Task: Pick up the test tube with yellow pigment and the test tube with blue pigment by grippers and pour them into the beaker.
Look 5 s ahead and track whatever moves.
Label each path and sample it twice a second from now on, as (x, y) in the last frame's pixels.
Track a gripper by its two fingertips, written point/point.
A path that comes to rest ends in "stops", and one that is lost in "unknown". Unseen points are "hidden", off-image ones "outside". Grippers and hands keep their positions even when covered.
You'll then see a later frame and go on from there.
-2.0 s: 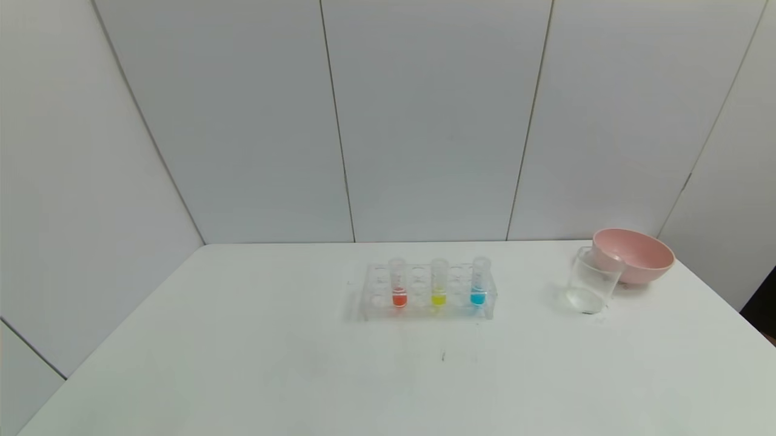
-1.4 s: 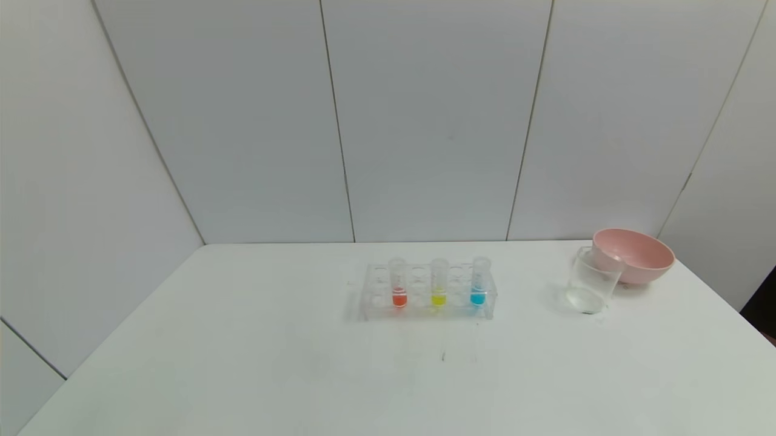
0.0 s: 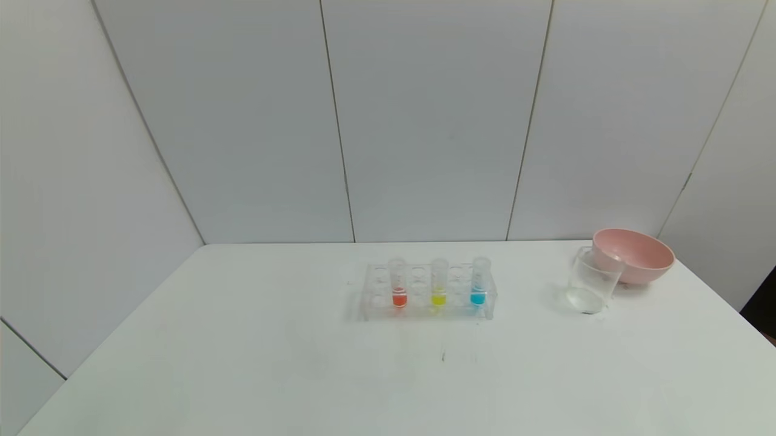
robot's right gripper: outside outside outside (716, 313)/outside (588, 302)/(661, 297) (476, 324)/(546, 319) (415, 339)/(481, 327) (408, 323)/(467, 312) (408, 291)/(461, 284) (408, 275)/(456, 269) (407, 271)/(453, 265)

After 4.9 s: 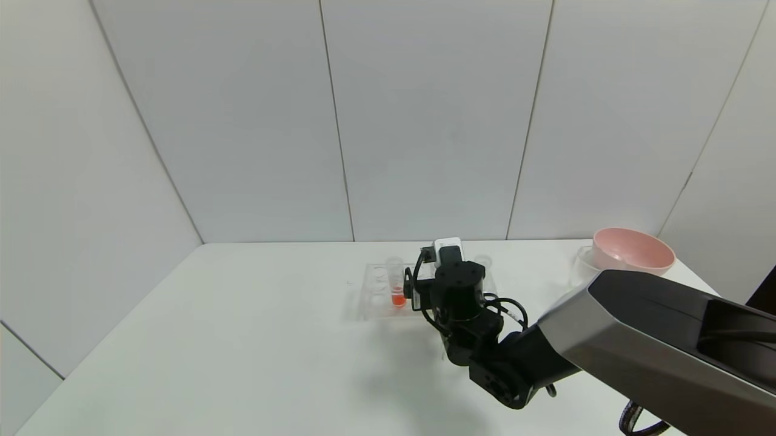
robot's right gripper: (407, 271)/(454, 265) (407, 272)/(453, 265) (418, 272)/(442, 269) (422, 272)/(437, 270) (421, 271)/(437, 269) (421, 250)/(437, 247) (421, 244)/(438, 241) (424, 239)/(441, 237) (424, 237)/(441, 234) (428, 235)/(445, 231) (453, 262)/(469, 254)

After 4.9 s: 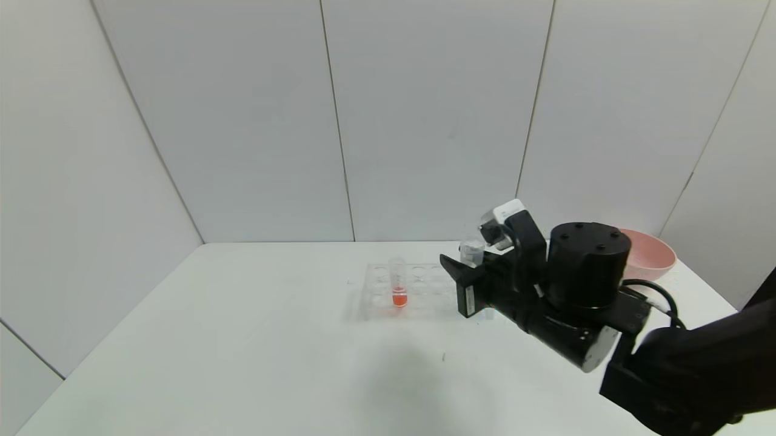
test tube with yellow pigment: (470, 276) (570, 271) (624, 263) (655, 254) (686, 245) (676, 246) (673, 242) (685, 240) (678, 239) (669, 236) (667, 237)
robot's right gripper: (446, 257)/(462, 249) (533, 264)/(545, 256) (630, 258)/(638, 249) (667, 247)/(674, 240) (654, 241)/(661, 234) (649, 244)/(658, 237) (647, 252)/(655, 243) (653, 249)/(659, 238) (647, 249)/(652, 237) (638, 248)/(643, 234) (638, 253)/(641, 239)

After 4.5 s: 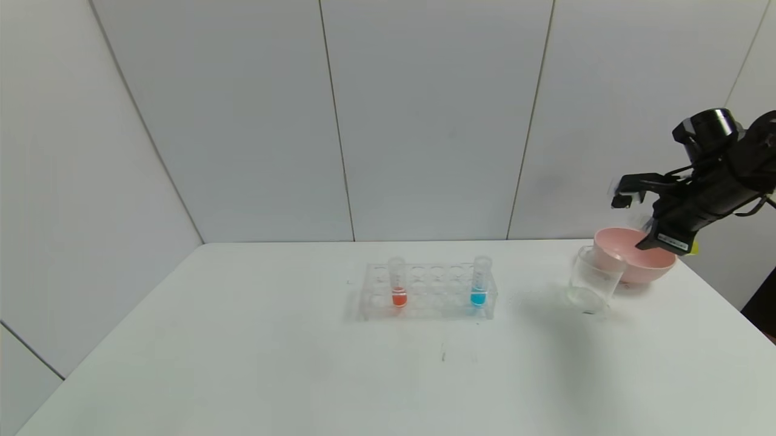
test tube with yellow pigment: (668, 236) (666, 237) (665, 238) (663, 238) (665, 237) (667, 233) (670, 228) (667, 220) (655, 207) (649, 196) (677, 213)
robot's right gripper: (639, 248)/(643, 234) (638, 253)/(641, 239) (643, 257)/(645, 243) (645, 255)/(646, 240) (647, 254)/(647, 239) (653, 251)/(651, 235) (660, 244)/(655, 228) (651, 237)/(649, 221) (614, 200)/(626, 194) (620, 185)/(634, 184) (649, 204)/(665, 203)

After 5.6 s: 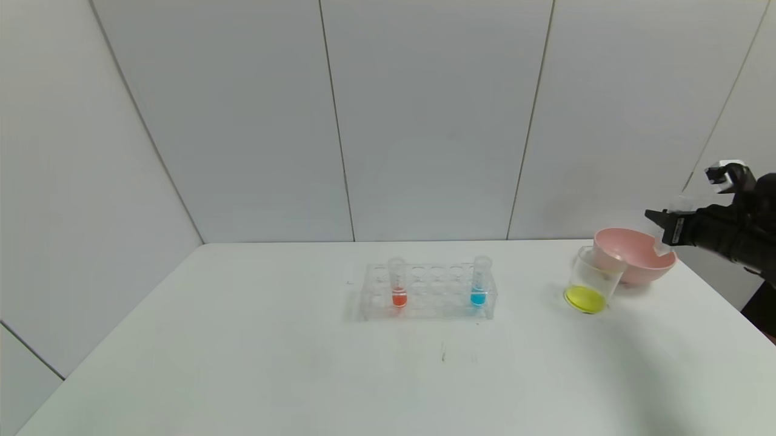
test tube with yellow pigment: (673, 225) (656, 232) (640, 239) (626, 252) hidden (622, 254) stops
robot's right gripper: (650, 216)/(665, 215) (633, 215)/(647, 215) (625, 218)/(649, 218) (619, 208)/(655, 209) (591, 216)/(637, 219) (560, 267)/(624, 270) (534, 313)/(611, 312) (482, 355)/(557, 351) (469, 368)/(537, 357) (462, 322)/(521, 314) (450, 292)/(503, 284)

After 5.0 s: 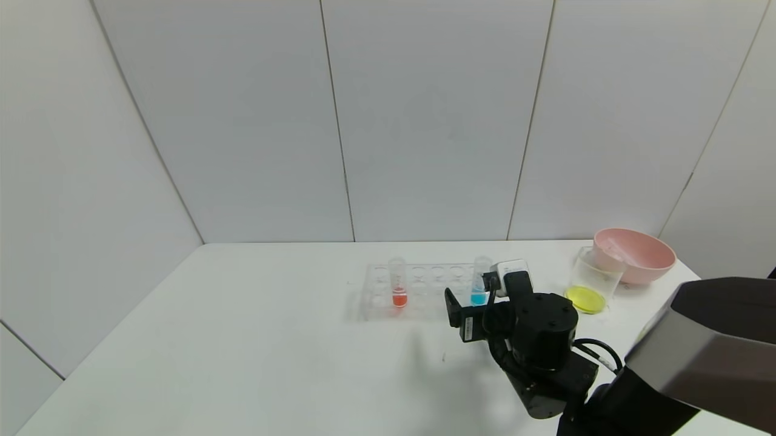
robot's right gripper: (450, 292)/(503, 284) (449, 279)/(498, 273) (452, 276)/(501, 270) (454, 276)/(503, 270) (453, 273)/(501, 267) (455, 271)/(500, 265) (468, 269)/(488, 267) (467, 268)/(488, 266) (474, 251)/(490, 249) (480, 234)/(497, 232) (482, 234)/(500, 232)

